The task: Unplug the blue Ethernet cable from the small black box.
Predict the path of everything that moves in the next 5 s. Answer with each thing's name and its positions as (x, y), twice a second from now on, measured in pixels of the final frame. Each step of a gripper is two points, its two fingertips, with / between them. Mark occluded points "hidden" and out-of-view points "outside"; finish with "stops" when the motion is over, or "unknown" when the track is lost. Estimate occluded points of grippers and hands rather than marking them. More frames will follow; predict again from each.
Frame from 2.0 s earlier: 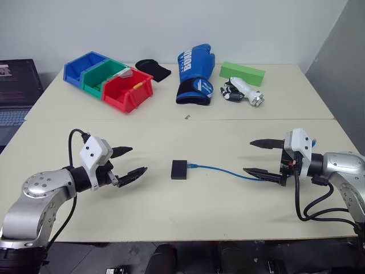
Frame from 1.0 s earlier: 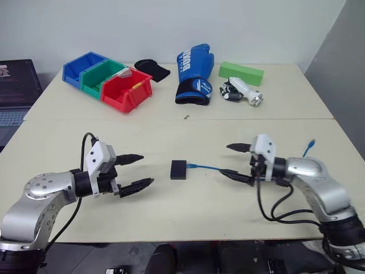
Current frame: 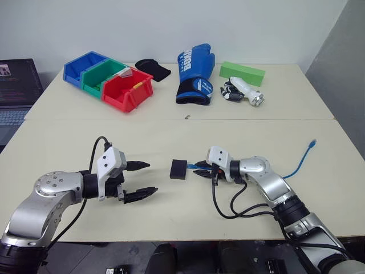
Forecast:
small black box: (179, 170) (184, 163) (175, 166) (173, 164) (178, 167) (182, 170) (180, 172) (179, 174) (178, 175) (178, 174) (179, 167)
blue Ethernet cable: (260, 179) (263, 178) (255, 172) (254, 171) (255, 176) (257, 180) (255, 182) (254, 182) stops
left gripper: (150, 165)/(158, 189) (151, 164)/(160, 176) (172, 164)/(180, 168) (173, 164)/(177, 163) (178, 166)/(181, 166) (182, 168)/(185, 170) (180, 171)/(183, 172) (179, 172)/(181, 174) (178, 174)/(181, 175) (178, 173)/(181, 174) (179, 167)/(181, 167)
right gripper: (194, 164)/(193, 171) (200, 156)/(199, 160) (192, 154)/(192, 158) (190, 151)/(191, 156) (192, 156)/(192, 167) (194, 160)/(192, 178) (194, 162)/(191, 175) (192, 164)/(189, 174) (192, 168)/(191, 170) (196, 165)/(193, 173) (192, 164)/(189, 174)

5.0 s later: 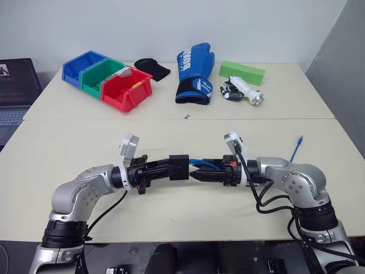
small black box: (179, 167) (180, 168) (180, 169) (180, 171) (181, 173) (182, 173) (181, 172) (181, 172) (182, 173) (182, 176) (183, 177)
left gripper: (179, 167)/(181, 167) (179, 168)/(182, 168) (179, 169)/(182, 169) (179, 170)/(182, 171) (181, 172)/(184, 173) (181, 172)/(184, 173) (181, 171)/(184, 172) (181, 171)/(184, 172) (181, 173)/(184, 173) (182, 175)/(184, 176) (182, 175)/(185, 177)
right gripper: (192, 164)/(189, 174) (191, 163)/(187, 171) (193, 162)/(190, 169) (194, 165)/(191, 169) (195, 168)/(193, 171) (195, 167)/(191, 174) (194, 166)/(191, 171) (194, 166)/(192, 170) (196, 168)/(193, 171) (197, 170)/(195, 174) (198, 171)/(196, 175)

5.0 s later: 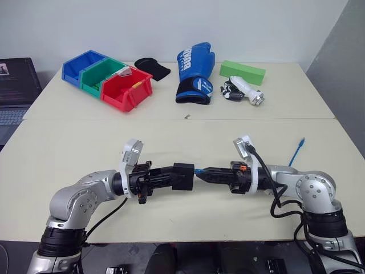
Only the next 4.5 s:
small black box: (183, 177) (177, 176) (175, 176) (175, 175) (175, 174) (176, 177) (174, 177) (168, 170) (163, 160) (126, 138)
blue Ethernet cable: (255, 188) (253, 190) (252, 187) (251, 187) (251, 187) (252, 187) (261, 185) (283, 177) (296, 174) (296, 175)
left gripper: (182, 175)/(185, 177) (176, 174)/(179, 176) (174, 174)/(177, 175) (174, 173)/(177, 174) (175, 172)/(177, 174) (176, 175)/(179, 177) (174, 175)/(177, 176) (168, 168)/(171, 169) (163, 159)/(166, 159) (126, 138)/(129, 136)
right gripper: (198, 171)/(196, 175) (198, 164)/(196, 171) (194, 164)/(190, 172) (191, 165)/(187, 174) (189, 167)/(185, 175) (190, 171)/(187, 176) (200, 164)/(197, 168) (223, 141)/(222, 143) (238, 137)/(229, 144) (208, 130)/(201, 150)

